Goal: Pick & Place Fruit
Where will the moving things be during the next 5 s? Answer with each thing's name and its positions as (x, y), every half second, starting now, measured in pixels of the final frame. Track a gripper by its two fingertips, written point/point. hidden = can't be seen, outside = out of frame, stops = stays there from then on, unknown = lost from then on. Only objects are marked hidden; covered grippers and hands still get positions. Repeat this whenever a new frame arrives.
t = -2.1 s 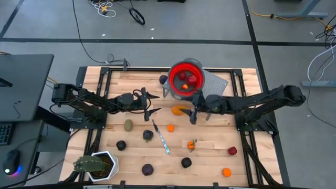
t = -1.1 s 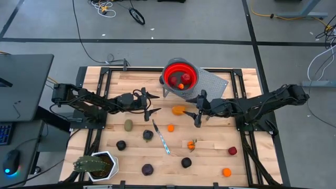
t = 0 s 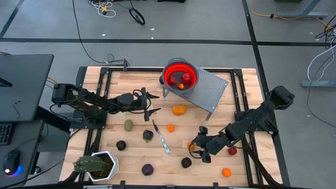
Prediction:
orange fruit with green stem: (192, 145) (192, 145) (192, 144) (185, 115) (182, 82) (182, 79) (184, 85) stops
robot's left gripper: (160, 98)/(161, 108) (160, 97)/(161, 108) (160, 97)/(161, 108) (160, 97)/(162, 108) (159, 94)/(162, 104) (159, 94)/(162, 104) (160, 92)/(162, 102) (159, 95)/(159, 106) (168, 115)/(166, 125) (172, 123)/(170, 133) (172, 120)/(172, 130)
robot's right gripper: (192, 152)/(191, 142) (191, 150)/(191, 142) (192, 144)/(192, 142) (188, 119)/(189, 118) (184, 81)/(185, 81) (183, 77)/(186, 74) (180, 93)/(184, 85) (185, 122)/(186, 114) (208, 144)/(210, 138) (211, 143)/(212, 136) (210, 142)/(212, 135)

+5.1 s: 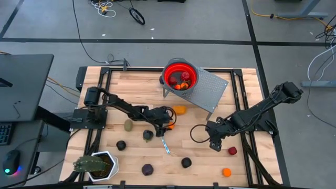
small orange fruit: (171, 125) (171, 125) (172, 120) (163, 80) (168, 75) (172, 82) (174, 85) stops
robot's left gripper: (172, 120)/(171, 130) (172, 122)/(172, 127) (173, 118)/(172, 123) (164, 76)/(166, 82) (170, 69)/(172, 75) (171, 69)/(174, 79) (159, 82)/(159, 92) (156, 79)/(158, 89) stops
robot's right gripper: (210, 142)/(212, 135) (209, 141)/(211, 134) (209, 141)/(211, 134) (205, 139)/(207, 132) (202, 137)/(204, 129) (202, 136)/(204, 129) (204, 140)/(206, 133) (224, 152)/(226, 145) (227, 157)/(231, 147) (229, 156)/(232, 146) (232, 157)/(235, 146)

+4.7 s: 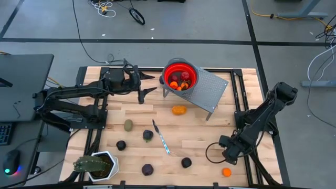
robot's right gripper: (230, 156)/(233, 146) (232, 156)/(235, 147) (232, 154)/(234, 149) (210, 137)/(212, 131) (177, 96)/(181, 90) (174, 73)/(179, 66) (176, 76)/(183, 66) (194, 129)/(195, 117) (210, 159)/(214, 148) (219, 175)/(224, 164) (220, 176)/(228, 168)

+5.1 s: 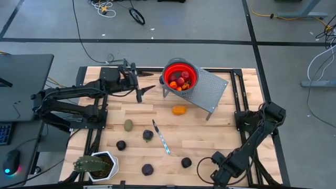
round orange tangerine: hidden hidden hidden hidden (187, 112) (181, 94) (178, 87) (177, 84) (176, 75) (176, 70) (176, 68)
robot's right gripper: (220, 176)/(228, 168) (223, 178)/(231, 171) (224, 176)/(231, 170) (220, 170)/(225, 165) (189, 127)/(192, 120) (176, 92)/(180, 85) (179, 98)/(183, 91) (176, 105)/(179, 97) (171, 75)/(176, 68) (172, 72)/(180, 63) (179, 112)/(181, 100)

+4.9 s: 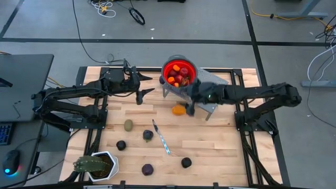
green-brown kiwi: (129, 125) (129, 125) (129, 125) (129, 125) (129, 125) hidden hidden (158, 86) (163, 72) (171, 69) (174, 74)
robot's left gripper: (153, 79)/(155, 88) (153, 83)/(155, 92) (140, 98)/(144, 105) (125, 114)/(132, 118) (122, 120)/(132, 125) (121, 125)/(132, 128) (127, 126)/(134, 128) (145, 104)/(150, 109) (163, 63)/(169, 69) (169, 61)/(175, 69) (155, 52)/(162, 58)
robot's right gripper: (177, 103)/(180, 91) (182, 114)/(185, 101) (177, 109)/(180, 96) (178, 116)/(179, 103) (186, 125)/(184, 112) (191, 132)/(188, 120) (194, 133)/(191, 121) (193, 135)/(190, 123) (191, 135)/(188, 123) (182, 128)/(181, 115) (178, 120)/(179, 107)

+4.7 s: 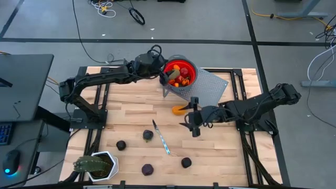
robot's left gripper: (167, 60)/(174, 70) (151, 53)/(157, 57) (148, 55)/(153, 59) (149, 61)/(152, 65) (156, 72)/(158, 75) (158, 74)/(159, 78) (159, 72)/(162, 78) (161, 74)/(163, 80) (161, 73)/(164, 82) stops

